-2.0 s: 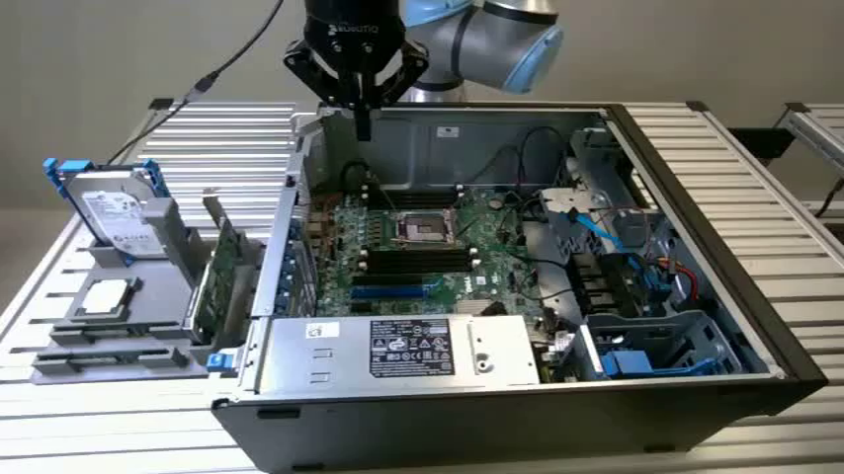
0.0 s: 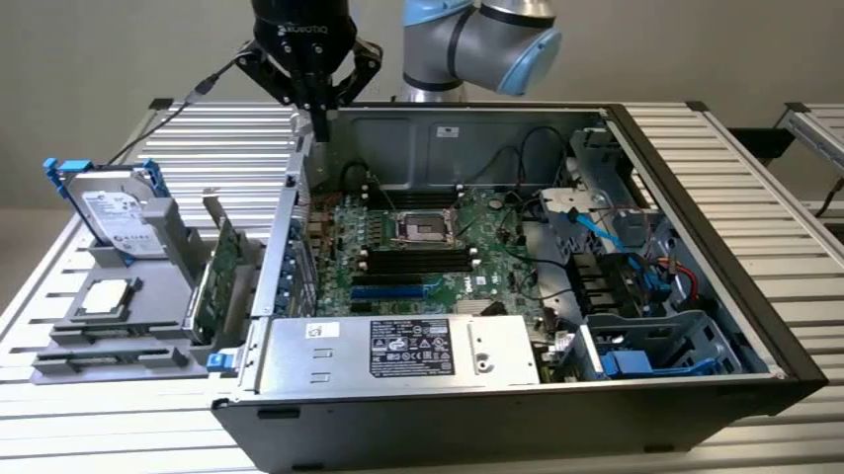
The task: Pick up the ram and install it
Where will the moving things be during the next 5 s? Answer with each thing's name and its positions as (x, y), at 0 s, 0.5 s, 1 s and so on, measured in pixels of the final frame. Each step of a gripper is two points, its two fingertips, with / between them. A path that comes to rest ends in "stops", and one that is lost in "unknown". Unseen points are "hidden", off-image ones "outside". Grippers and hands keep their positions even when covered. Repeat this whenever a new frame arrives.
gripper: (322, 136)/(321, 136) (299, 139)/(299, 139) (278, 144)/(277, 144) (261, 150)/(260, 150) (253, 156)/(252, 156) (243, 161)/(242, 161) (231, 166)/(231, 166) (215, 170)/(215, 170) (197, 175)/(196, 175) (181, 179)/(180, 179) (166, 184)/(165, 184)

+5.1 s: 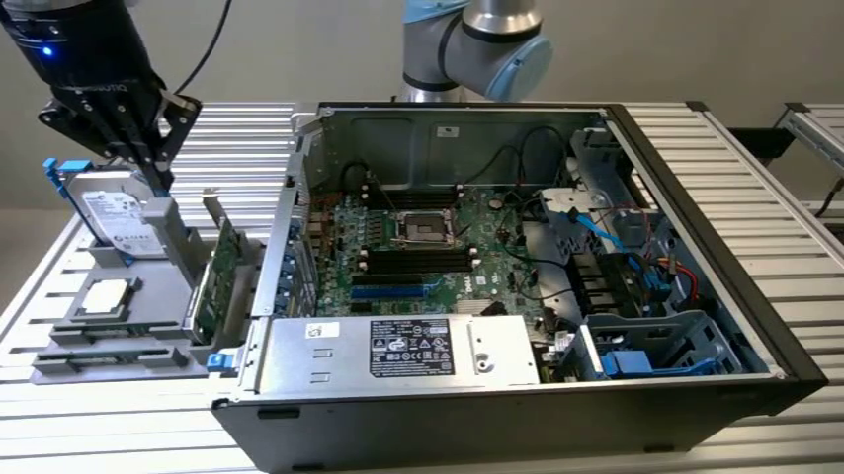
gripper: (163, 186)/(163, 186) (150, 193)/(149, 193) (136, 202)/(135, 202) (120, 212)/(119, 212) (106, 222)/(105, 222) (92, 232)/(92, 232) (79, 242)/(78, 242) (66, 252)/(65, 252) (54, 262)/(53, 262) stops

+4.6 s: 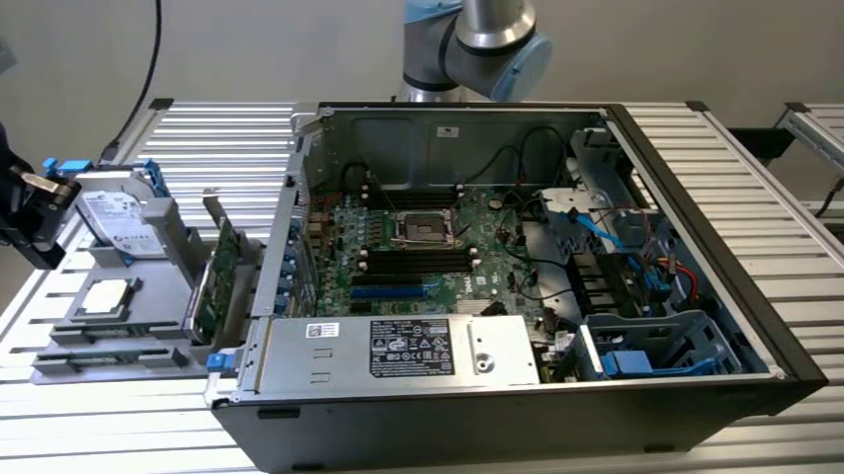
gripper: (53, 262)/(53, 262) (54, 262)/(53, 262) (53, 262)/(52, 262) (54, 265)/(53, 265) (57, 269)/(56, 269) (60, 273)/(60, 274) (64, 277)/(63, 277) (66, 280)/(66, 280) stops

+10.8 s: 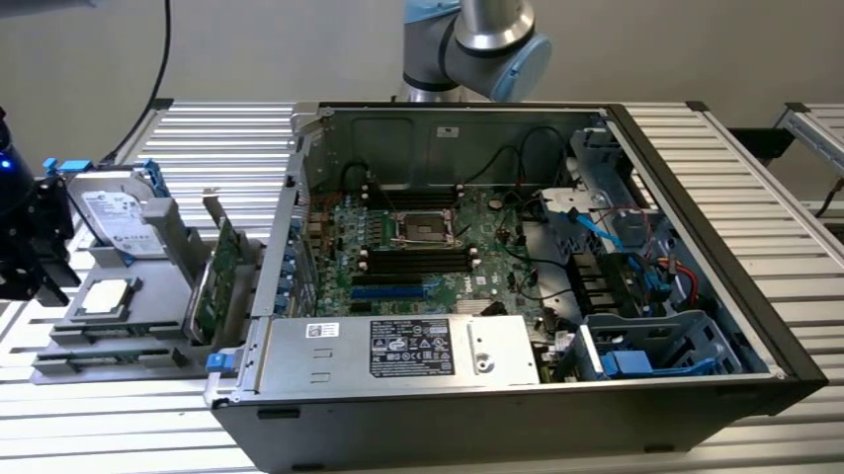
gripper: (67, 291)/(61, 302) (72, 295)/(62, 313) (75, 304)/(66, 322) (79, 310)/(70, 328) (89, 315)/(81, 333) (97, 320)/(89, 337) (102, 325)/(94, 342) (106, 329)/(99, 346) (110, 334)/(104, 351) (115, 339)/(109, 356) (120, 343)/(114, 360)

